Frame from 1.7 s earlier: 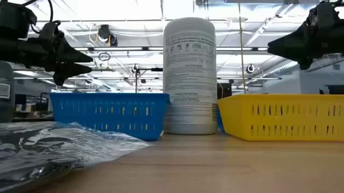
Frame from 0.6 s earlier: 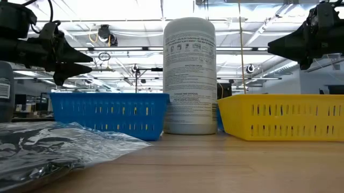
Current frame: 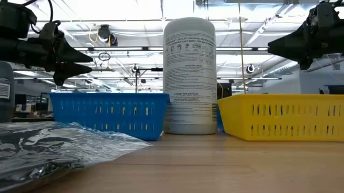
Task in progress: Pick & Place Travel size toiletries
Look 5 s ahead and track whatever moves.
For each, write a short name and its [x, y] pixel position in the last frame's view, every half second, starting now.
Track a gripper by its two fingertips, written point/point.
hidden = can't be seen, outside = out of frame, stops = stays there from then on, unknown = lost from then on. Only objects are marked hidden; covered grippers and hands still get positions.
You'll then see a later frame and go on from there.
robot's right gripper: [270, 58]/[270, 61] [269, 50]/[269, 54] [295, 22]/[289, 27] [321, 37]/[313, 44] outside/[339, 67] outside outside outside outside outside [314, 37]/[308, 44]

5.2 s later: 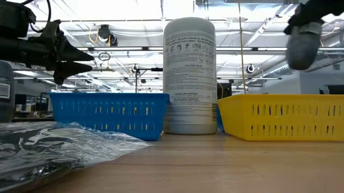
gray travel bottle: [304, 40] [288, 56] [273, 71] [257, 87] hidden hidden hidden hidden hidden hidden hidden
robot's left gripper: [94, 68]/[94, 59] [93, 65]/[91, 54] [92, 65]/[90, 53] [92, 73]/[91, 62] [92, 72]/[91, 61] [81, 60]/[72, 43] [68, 61]/[62, 45] [42, 71]/[38, 57] [24, 82]/[22, 71] [10, 88]/[6, 80] [3, 95]/outside
robot's right gripper: [289, 29]/[284, 35] [250, 67]/[249, 69] [241, 84]/[241, 84] [236, 81]/[238, 83] [231, 77]/[232, 78] [229, 73]/[230, 75] [230, 72]/[230, 74] [224, 66]/[225, 69] stops

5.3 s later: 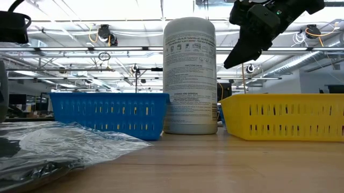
gray travel bottle: [1, 91] [2, 90] [8, 31] hidden hidden hidden hidden hidden hidden hidden [227, 8]
robot's left gripper: [4, 105]/outside [7, 103]/[4, 102] [26, 32]/[20, 19] outside outside outside outside outside outside outside [146, 4]/outside
robot's right gripper: [224, 67]/[225, 69] [224, 67]/[225, 69] [224, 57]/[222, 62] [223, 8]/[219, 16] outside outside outside outside outside outside [218, 7]/[219, 14]

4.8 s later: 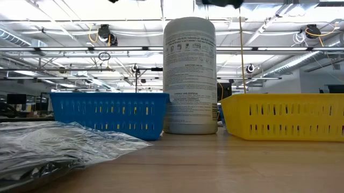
gray travel bottle: [220, 1] [238, 20] [247, 55] [253, 80] hidden hidden hidden hidden hidden hidden hidden
robot's left gripper: outside [145, 6]/outside stops
robot's right gripper: outside/[203, 5] [237, 34]/[238, 38] [257, 85]/[258, 84] [260, 107]/[260, 107] [257, 110]/[256, 109] [241, 91]/[241, 91] [253, 95]/[256, 96] [260, 102]/[264, 102] [262, 112]/[266, 112] [257, 114]/[265, 114] [256, 117]/[264, 117]

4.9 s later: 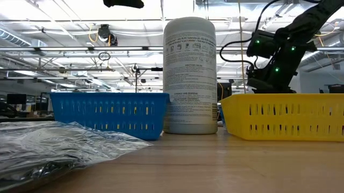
black toiletry tube: hidden hidden hidden hidden [262, 79] [273, 59] [278, 60] [282, 67] [285, 75] [283, 96] [282, 117]
robot's left gripper: [145, 6]/outside [145, 6]/outside [145, 6]/outside [144, 7]/outside [144, 8]/outside [143, 8]/outside [143, 8]/outside [143, 9]/outside [143, 8]/outside [143, 9]/outside [142, 24]/[154, 16]
robot's right gripper: [257, 116]/[265, 116] [258, 121]/[265, 121] [261, 124]/[267, 124] [255, 119]/[260, 120] [246, 84]/[249, 86] [248, 54]/[249, 59] [253, 54]/[250, 61] [255, 66]/[251, 72] [253, 68]/[249, 74] [241, 66]/[239, 69] [237, 79]/[239, 79]

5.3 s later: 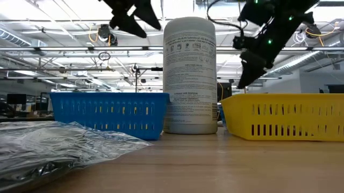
small grayish toiletry tube: hidden hidden hidden hidden hidden hidden hidden [206, 39] [191, 20] [184, 20] [182, 21]
robot's left gripper: [147, 37]/[160, 28] [149, 41]/[160, 32] [149, 41]/[160, 32] [149, 41]/[160, 32] [149, 41]/[160, 32] [149, 41]/[160, 32] [150, 40]/[161, 30] [167, 28]/[178, 10] [172, 25]/[180, 1] [174, 17]/[178, 6] [174, 17]/[174, 17]
robot's right gripper: [240, 90]/[243, 89] [240, 103]/[242, 103] [237, 116]/[239, 116] [232, 127]/[234, 127] [233, 129]/[234, 129] [231, 122]/[232, 122] [222, 87]/[223, 88] [214, 43]/[215, 44] [203, 31]/[204, 32] [193, 33]/[194, 33] [194, 34]/[195, 34]

